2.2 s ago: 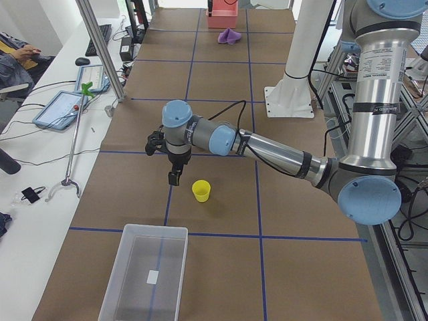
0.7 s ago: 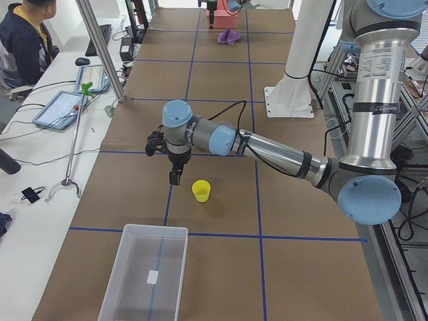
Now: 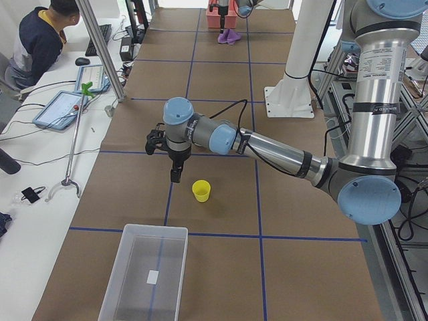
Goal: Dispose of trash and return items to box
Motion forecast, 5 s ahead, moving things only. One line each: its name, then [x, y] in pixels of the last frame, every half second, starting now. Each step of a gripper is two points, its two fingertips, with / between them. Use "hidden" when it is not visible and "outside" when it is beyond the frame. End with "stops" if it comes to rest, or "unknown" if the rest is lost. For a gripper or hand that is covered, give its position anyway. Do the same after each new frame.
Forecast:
purple cloth: [229, 37] [229, 37] [228, 31] [225, 22] [220, 7] [219, 4] [222, 9] [222, 11] stops
robot's left gripper: [177, 182]/[182, 162] [178, 182]/[182, 162] [178, 184]/[183, 164] [178, 185]/[183, 165] [179, 189]/[183, 169] [178, 189]/[182, 169] [182, 176]/[184, 159] [192, 199]/[196, 180] [193, 207]/[196, 188] [193, 207]/[196, 189] [196, 208]/[198, 191]
robot's right gripper: [221, 36]/[221, 32] [226, 36]/[226, 33] [226, 34]/[226, 34] [224, 18]/[224, 18] outside outside outside outside [214, 1]/outside stops

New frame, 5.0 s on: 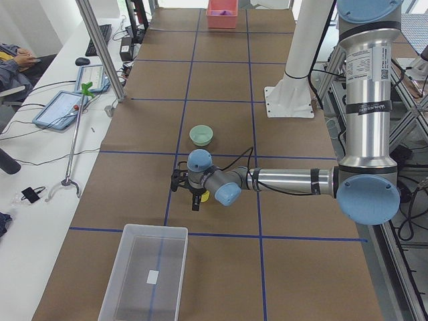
yellow cup: [201, 191] hidden hidden hidden hidden hidden [164, 265] [163, 267] [162, 268] stops
robot's left gripper: [195, 208]/[198, 191] [197, 200]/[197, 196] [196, 178]/[196, 177] [176, 193]/[176, 192] [151, 238]/[151, 237] [156, 269]/[156, 268] [158, 273]/[158, 272] [158, 272]/[158, 270] [148, 259]/[155, 238] [161, 193]/[164, 173] [197, 155]/[196, 140]
robot's right gripper: [213, 2]/outside [212, 2]/outside [211, 4]/[211, 0] [210, 7]/[211, 4] [211, 10]/[211, 7] stops

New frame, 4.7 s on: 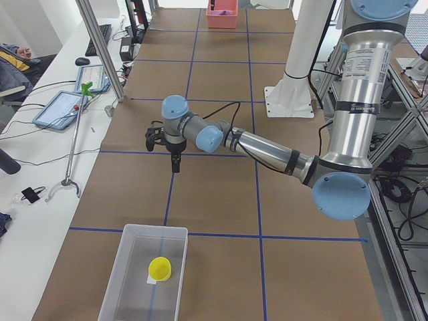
pale green bowl: hidden hidden [201, 135] [204, 133] [203, 135] [193, 144] [180, 180] [163, 234] [148, 268] [142, 291] [146, 299]
robot's left gripper: [176, 172]/[177, 154] [203, 153]/[203, 139] [204, 149]/[202, 137] [207, 148]/[206, 141] [206, 137]/[206, 136] [193, 139]/[193, 138] [177, 198]/[178, 197] [160, 261]/[161, 260] [142, 301]/[142, 300] [138, 310]/[138, 309] [140, 317]/[140, 315]

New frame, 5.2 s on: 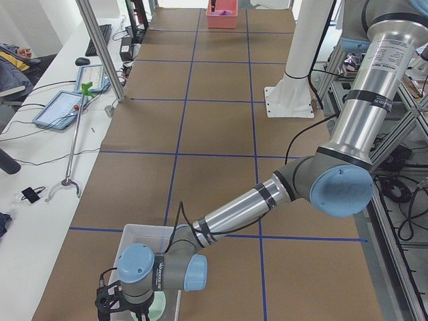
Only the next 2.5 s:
robot's left gripper: outside/[141, 312] [133, 310]/[131, 290] [145, 228]/[145, 210] [174, 181]/[179, 161] [181, 177]/[186, 158] [182, 183]/[189, 165]

